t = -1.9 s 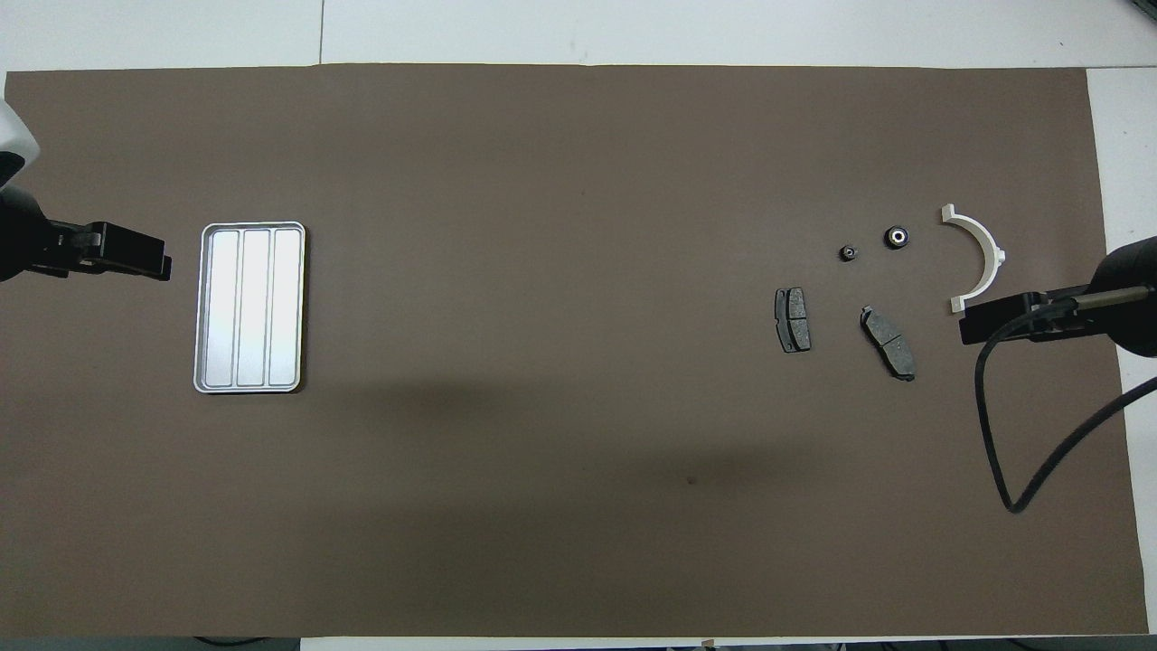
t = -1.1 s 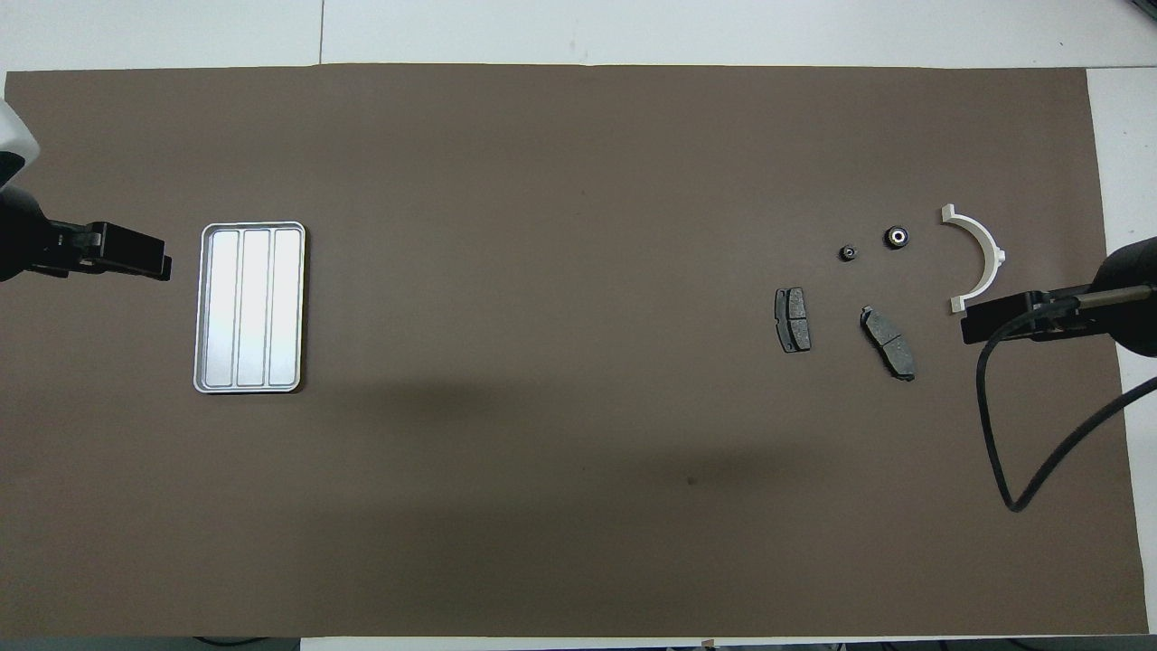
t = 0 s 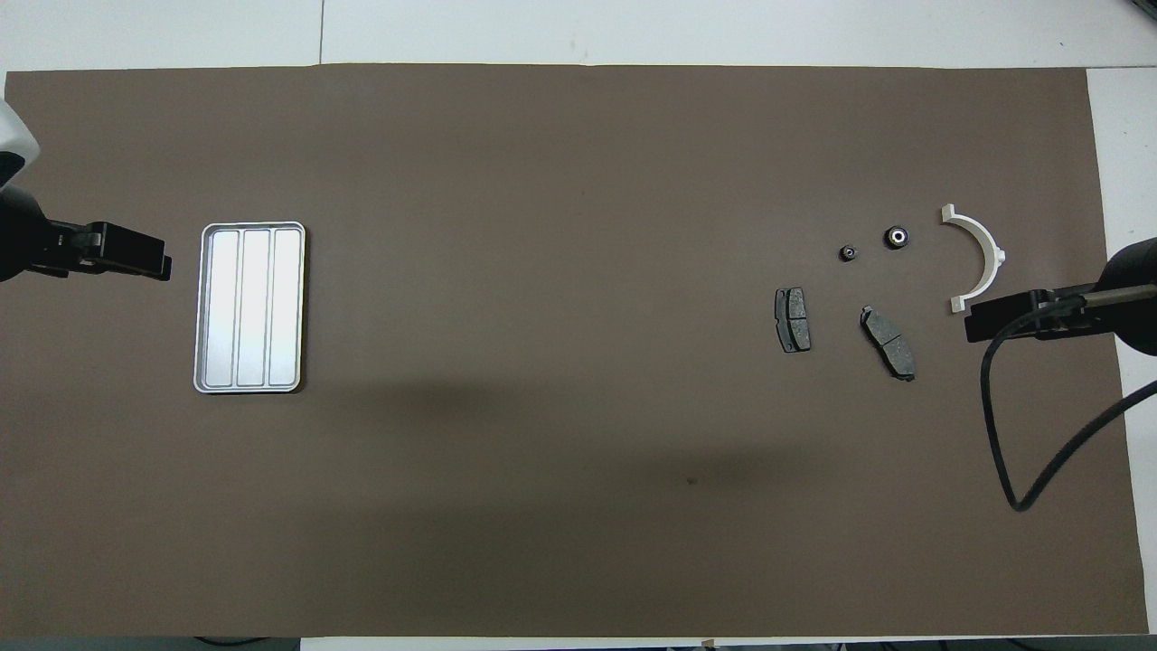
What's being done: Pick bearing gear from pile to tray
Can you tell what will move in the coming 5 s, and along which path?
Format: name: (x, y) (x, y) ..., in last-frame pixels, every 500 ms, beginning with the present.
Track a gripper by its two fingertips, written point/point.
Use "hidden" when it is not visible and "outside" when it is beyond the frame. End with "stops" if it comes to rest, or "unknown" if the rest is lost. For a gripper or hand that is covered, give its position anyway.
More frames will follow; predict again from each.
robot's right gripper: (1067, 322)/(969, 328) (1080, 322)/(980, 328) (1080, 322)/(981, 328) (1081, 322)/(981, 328) (1088, 322)/(987, 327) (1091, 323)/(991, 327) (1091, 325)/(990, 329) (1058, 319)/(964, 323) (1012, 292)/(926, 288) (958, 273)/(882, 265) (912, 264)/(844, 250)

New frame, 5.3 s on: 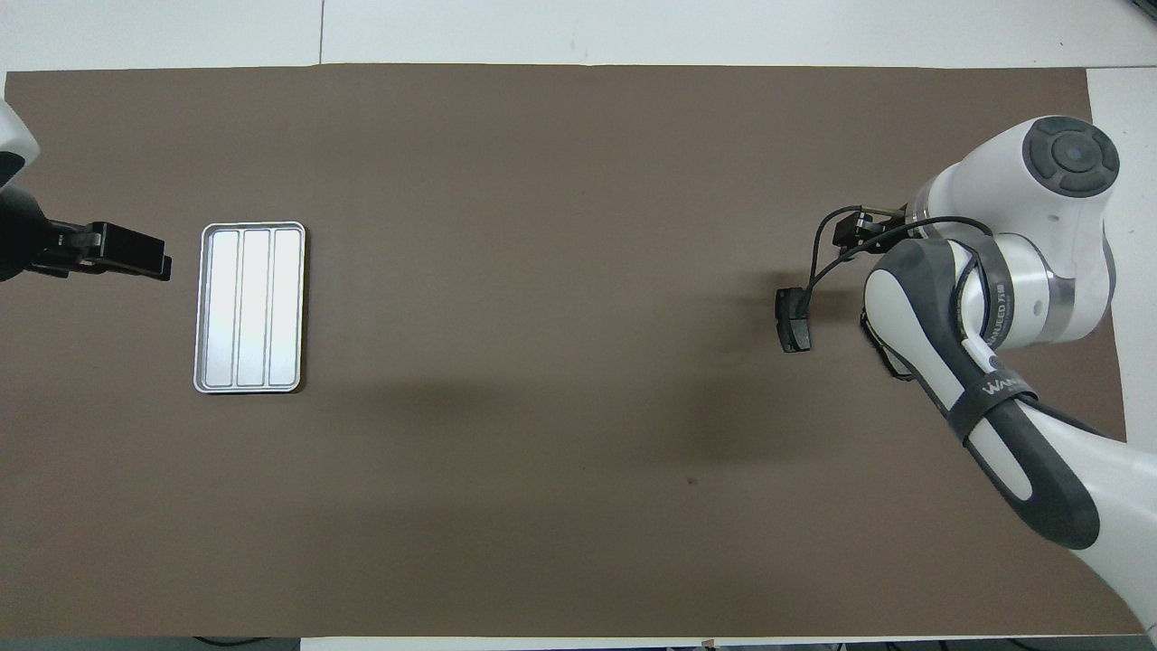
robot's right gripper: (894, 265)/(836, 248) (880, 260)/(821, 241) (873, 256)/(816, 236) (868, 260)/(815, 240) (867, 262)/(818, 243) (859, 258)/(823, 245) (847, 253)/(831, 247) (846, 253)/(832, 247) (861, 252)/(845, 247) (894, 257)/(875, 253) (910, 268)/(887, 265)

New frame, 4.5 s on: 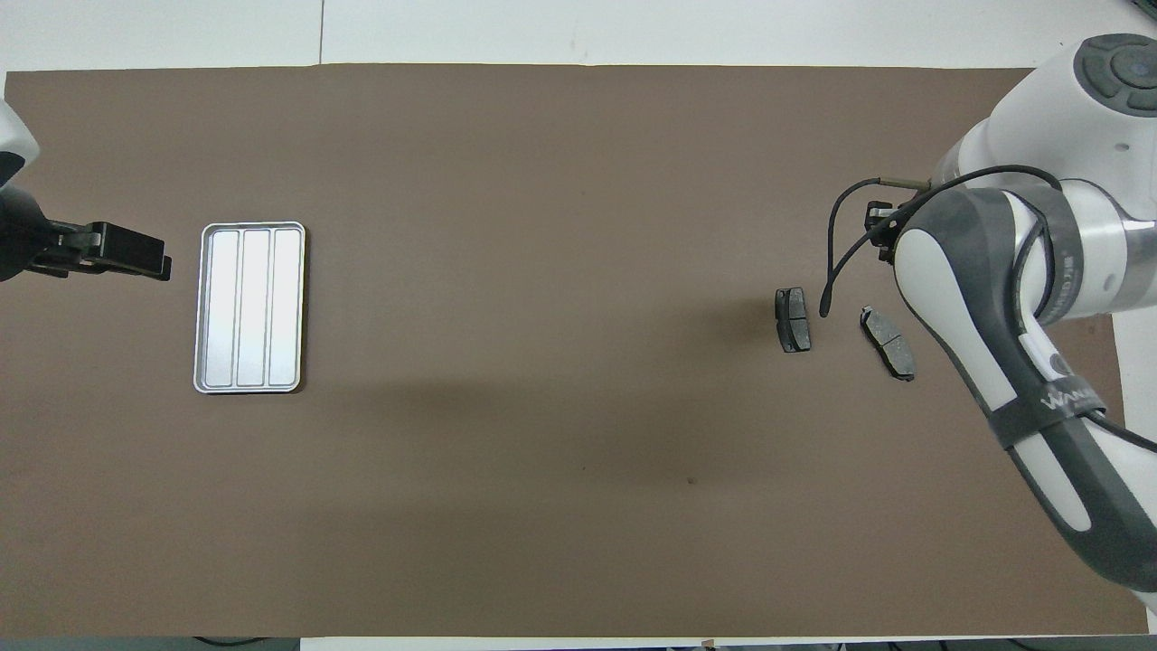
robot's right gripper: (896, 257)/(877, 253) (910, 270)/(887, 267) (852, 294)/(829, 290) (730, 349)/(707, 342) (637, 407)/(616, 398) (581, 434)/(563, 426) (586, 427)/(569, 420) (593, 406)/(578, 399) (591, 402)/(576, 396) (598, 404)/(571, 392) (619, 391)/(561, 362)

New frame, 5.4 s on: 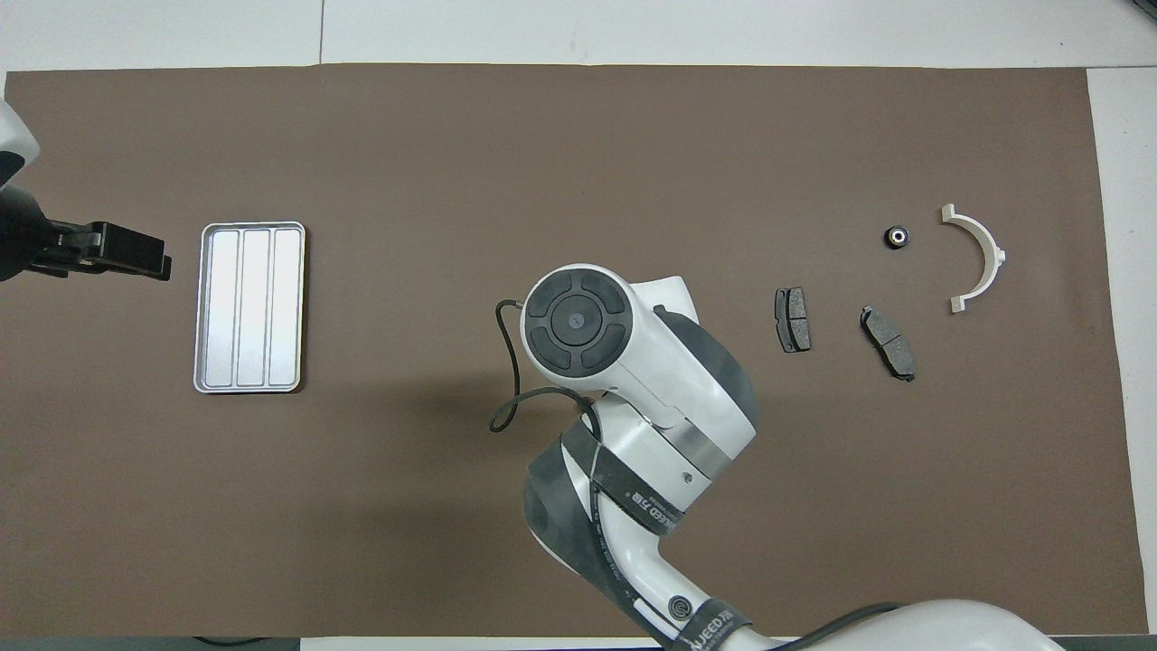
robot's left gripper: (158, 267)/(61, 265) (158, 267)/(61, 265) (161, 269)/(64, 266) (282, 284)/(191, 295) (481, 328)/(406, 341) (575, 375)/(510, 387) (599, 383)/(536, 396) (607, 395)/(545, 405) (617, 415)/(555, 422) (616, 422)/(553, 428) (617, 409)/(554, 416)
robot's right gripper: (636, 367)/(572, 333) (731, 328)/(653, 299) (883, 287)/(790, 276) (1007, 250)/(914, 251) (1002, 242)/(920, 240) (966, 227)/(894, 226) (952, 225)/(883, 220) (928, 234)/(864, 223) (917, 230)/(855, 219) stops

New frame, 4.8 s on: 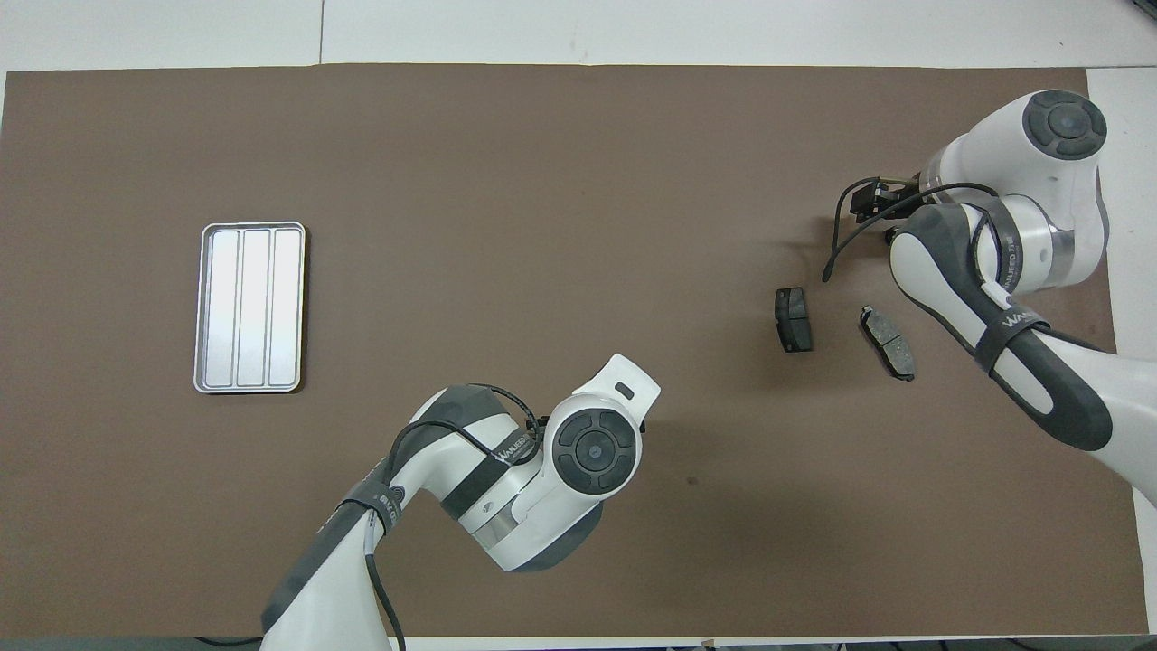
robot's left gripper: (613, 414)/(551, 420) (618, 406)/(556, 412) (606, 400)/(553, 406) (591, 397)/(575, 398) (543, 348)/(527, 350) (309, 275)/(289, 276) (140, 293)/(121, 292) (209, 312)/(192, 310) (239, 320)/(222, 318) (245, 332)/(229, 330) (249, 340)/(233, 338)
robot's right gripper: (915, 229)/(855, 218) (915, 231)/(854, 219) (916, 233)/(856, 221) (909, 235)/(857, 225) (894, 231)/(868, 226) (894, 231)/(872, 226) (902, 238)/(880, 234) (930, 238)/(905, 235) (944, 244)/(912, 243) (873, 287)/(838, 284) (727, 346)/(693, 338)

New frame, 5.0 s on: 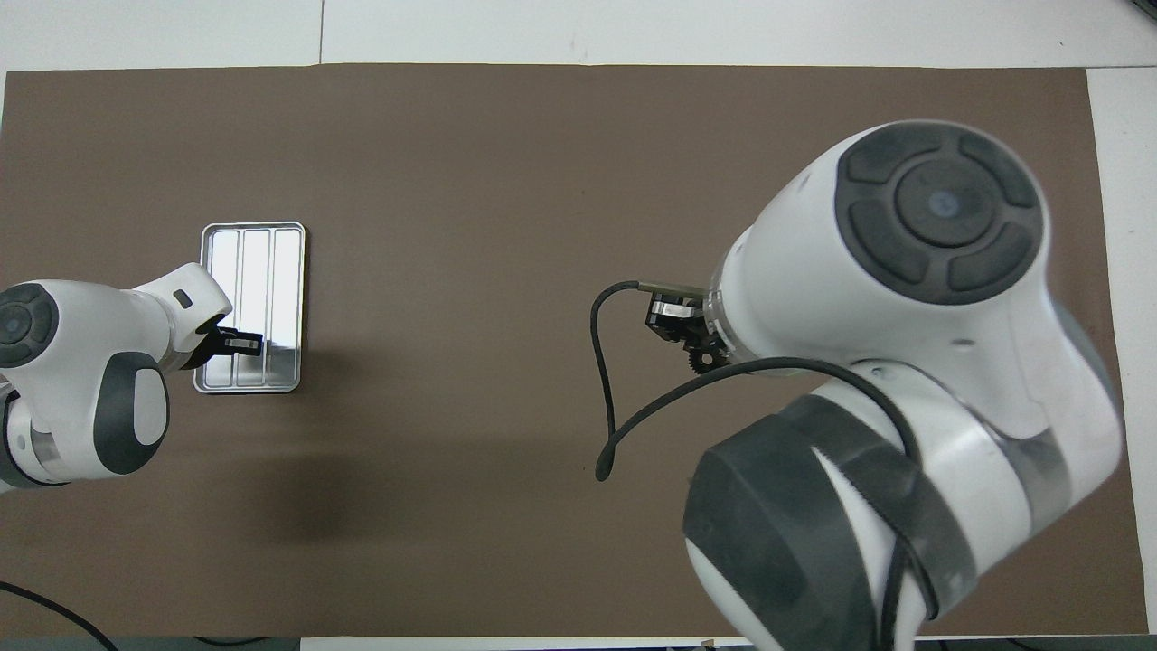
robot's left gripper: (249, 339)/(232, 338) (253, 342)/(237, 341) (260, 342)/(227, 339) (263, 335)/(217, 331) (262, 331)/(215, 327) (275, 326)/(229, 323) (287, 328)/(236, 324) (270, 305)/(216, 302) (273, 300)/(219, 298) (418, 319)/(364, 324) (560, 346)/(506, 356)
robot's right gripper: (736, 343)/(703, 335) (655, 371)/(627, 361) (618, 377)/(593, 369) (618, 368)/(595, 360) (624, 363)/(602, 357) (624, 361)/(602, 354) (622, 360)/(600, 353) (621, 360)/(600, 353) (647, 352)/(593, 332) (696, 311)/(630, 288) (835, 266)/(751, 258)

